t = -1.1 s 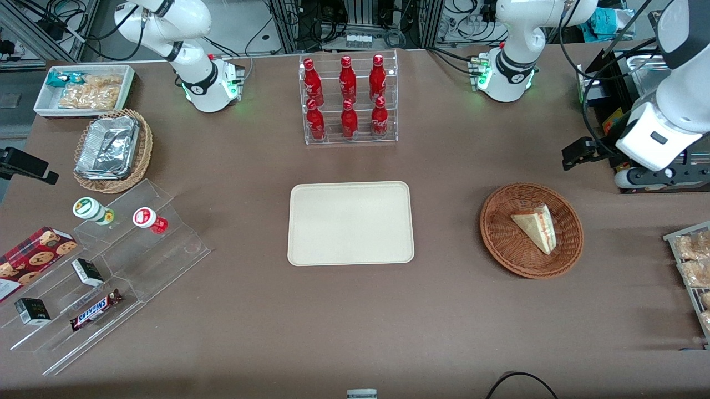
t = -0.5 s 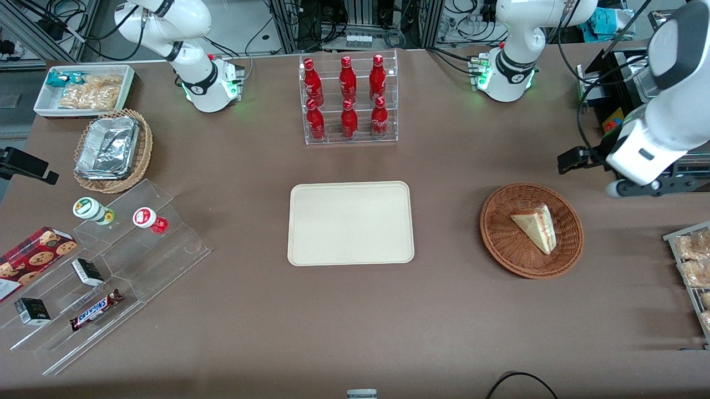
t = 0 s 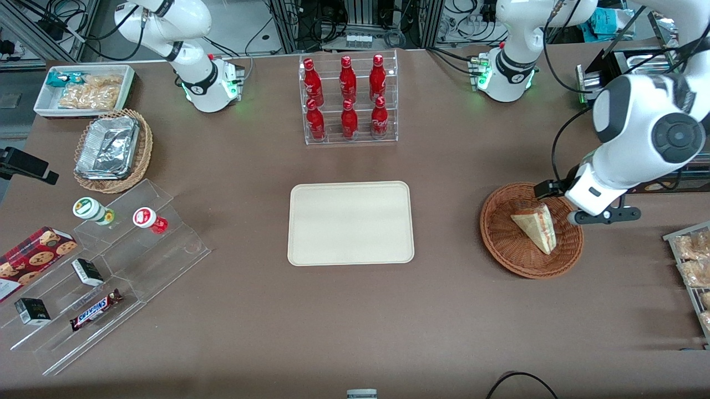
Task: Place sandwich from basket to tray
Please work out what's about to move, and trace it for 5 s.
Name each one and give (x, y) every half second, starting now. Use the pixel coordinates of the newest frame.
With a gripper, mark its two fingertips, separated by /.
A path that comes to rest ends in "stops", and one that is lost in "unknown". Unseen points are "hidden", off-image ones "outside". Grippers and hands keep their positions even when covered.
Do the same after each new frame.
triangular sandwich: (537, 227) (537, 227) (537, 227) (537, 227) (531, 221) (499, 218) (452, 220) (398, 225) (361, 225) (350, 224) (349, 224)
gripper: (540, 197)/(576, 194) (536, 209)/(568, 204) (535, 222)/(558, 205) (530, 228)/(546, 211) (533, 217)/(537, 213) (504, 203)/(509, 201) (455, 205)/(460, 204) (400, 211)/(404, 211) (358, 214)/(362, 213) (348, 213)/(353, 212) (335, 216)/(359, 211)

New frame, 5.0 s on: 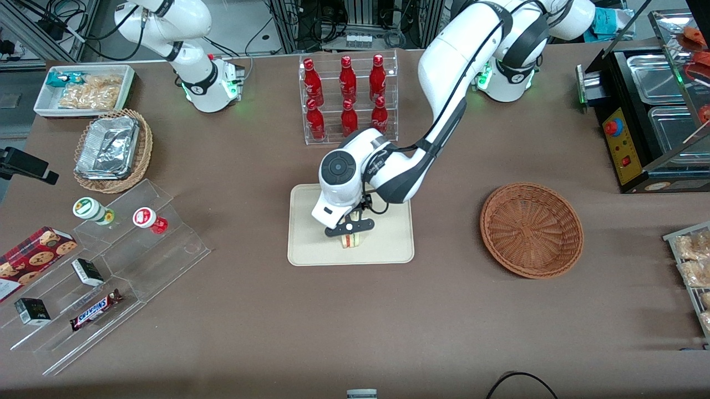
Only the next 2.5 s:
gripper: (334, 216)/(360, 211) (354, 210)/(384, 201) (408, 208)/(440, 201) (475, 193)/(510, 190) (522, 169)/(561, 168) (559, 149)/(602, 148)

